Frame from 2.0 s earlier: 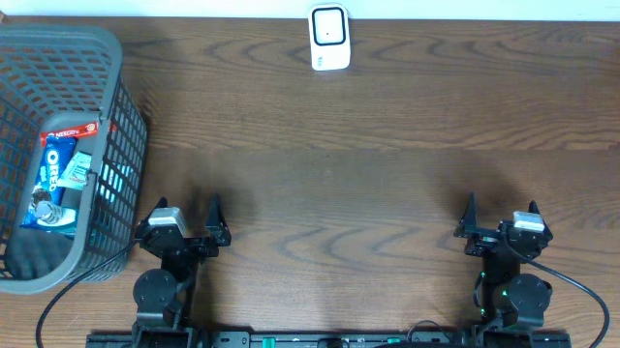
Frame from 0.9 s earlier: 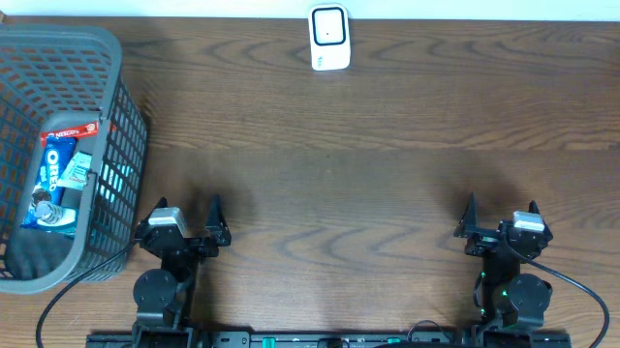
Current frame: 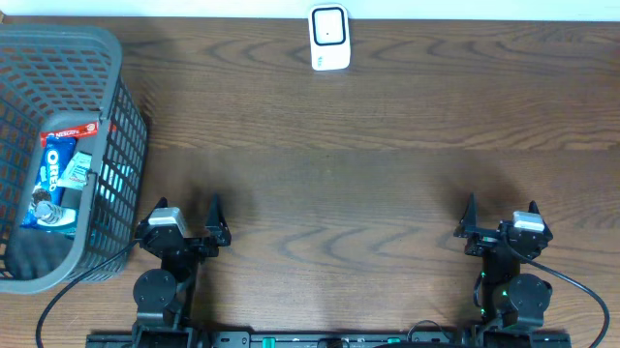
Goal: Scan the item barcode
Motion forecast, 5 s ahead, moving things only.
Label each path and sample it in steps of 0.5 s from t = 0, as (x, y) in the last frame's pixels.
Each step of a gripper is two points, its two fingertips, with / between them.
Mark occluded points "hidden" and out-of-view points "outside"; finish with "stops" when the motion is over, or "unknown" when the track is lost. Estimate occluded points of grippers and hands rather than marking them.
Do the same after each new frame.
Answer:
robot's left gripper: (165, 200)/(214, 197) (165, 200)/(214, 197) (167, 203)/(217, 201) (160, 202)/(214, 200) (131, 158)/(192, 145) (6, 180)/(33, 115) (22, 193)/(44, 137) (27, 221)/(52, 169) (39, 242)/(64, 192) (46, 239)/(69, 192) (53, 242)/(76, 197)

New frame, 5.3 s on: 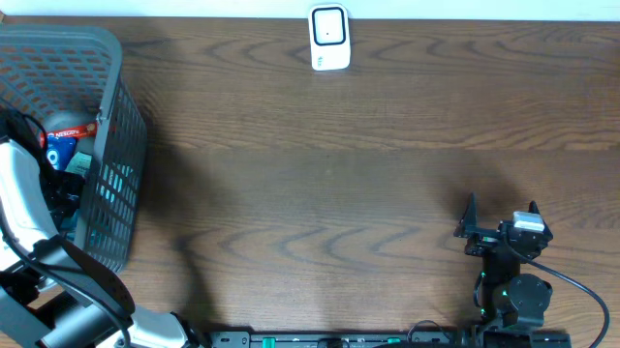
teal mouthwash bottle: (58, 218) (60, 219) (23, 176) (109, 91) (236, 100) (353, 129) (390, 144) (405, 149) (382, 138) (361, 129) (361, 129)
robot's left gripper: (62, 238)/(76, 209) (61, 233)/(70, 215) outside/(3, 155) (49, 100)/(60, 75) (241, 71)/(260, 55) (341, 122)/(360, 116) (393, 152)/(412, 147) (383, 155)/(411, 152) (343, 161)/(382, 161) (231, 69)/(289, 55) outside/(34, 124)

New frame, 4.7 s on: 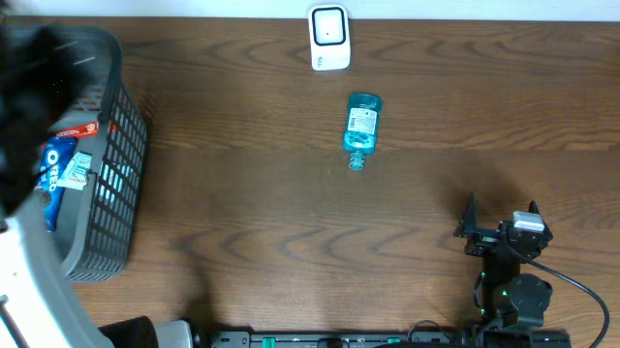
mint green packet: (85, 173) (85, 173) (83, 171) (71, 163) (59, 154) (222, 103) (388, 110) (390, 135) (393, 161) (393, 166) (393, 166)
robot's left gripper: (39, 99)/(92, 49) (41, 193)/(70, 147) (84, 206)/(109, 166) (87, 201)/(108, 169) (75, 183)/(77, 179) (100, 54)/(104, 51) (382, 114)/(387, 114) (399, 167)/(403, 167) (382, 115)/(433, 123) (54, 57)/(116, 17) outside

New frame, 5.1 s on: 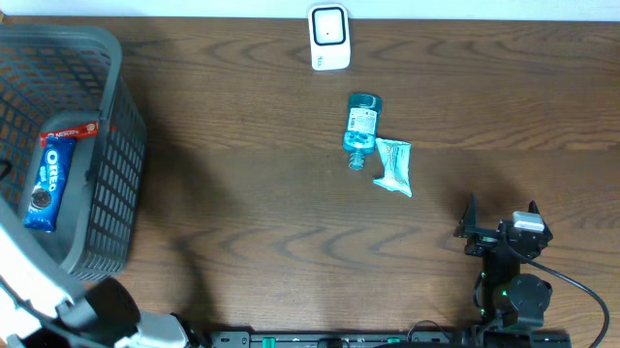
blue Oreo pack: (49, 184) (49, 184) (49, 184) (49, 184) (49, 184) (49, 184) (39, 171) (111, 147) (212, 120) (306, 104) (340, 153)
robot's left gripper: outside outside/(13, 150) (18, 184)/(65, 158) (38, 193)/(84, 175) (31, 200)/(76, 181) (50, 186)/(61, 182) (52, 184)/(54, 183) (10, 139)/(13, 137) (54, 65)/(58, 64) (308, 103)/(310, 104) (336, 151)/(338, 151)

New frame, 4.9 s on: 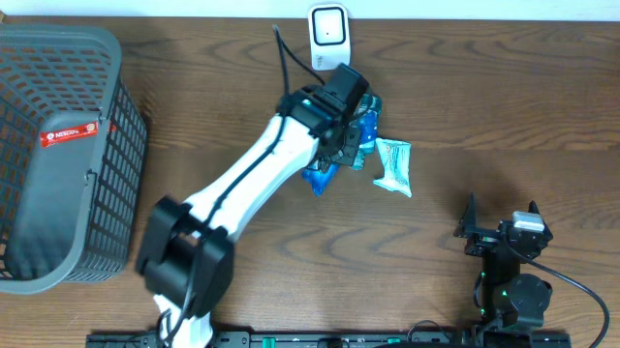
blue Oreo pack: (342, 152) (324, 160) stops
robot's left gripper: (339, 148)/(341, 149) (309, 152)/(342, 150) (185, 46)/(244, 28) (23, 112)/(65, 65) (40, 144)/(50, 98) (63, 156)/(62, 119) (68, 155)/(66, 118) (74, 166)/(71, 139) (79, 173)/(71, 141) (82, 181)/(73, 150) (71, 173)/(71, 172)

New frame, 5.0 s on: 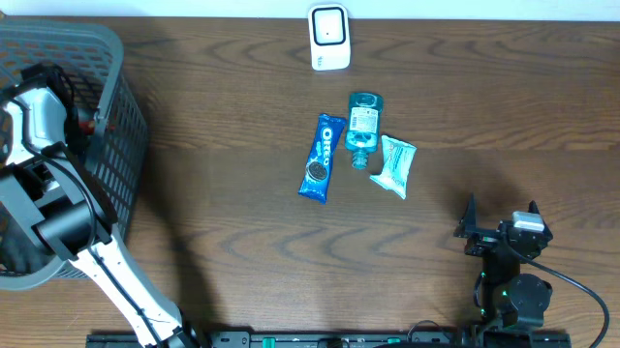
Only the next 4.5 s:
robot's left gripper: (71, 173)/(71, 172) (48, 153)/(48, 151) (0, 178)/outside (30, 239)/(30, 237) (28, 249)/(24, 238) (24, 197)/(19, 168) (59, 171)/(58, 125) (62, 154)/(61, 110) (62, 123)/(63, 105) (69, 124)/(70, 117)

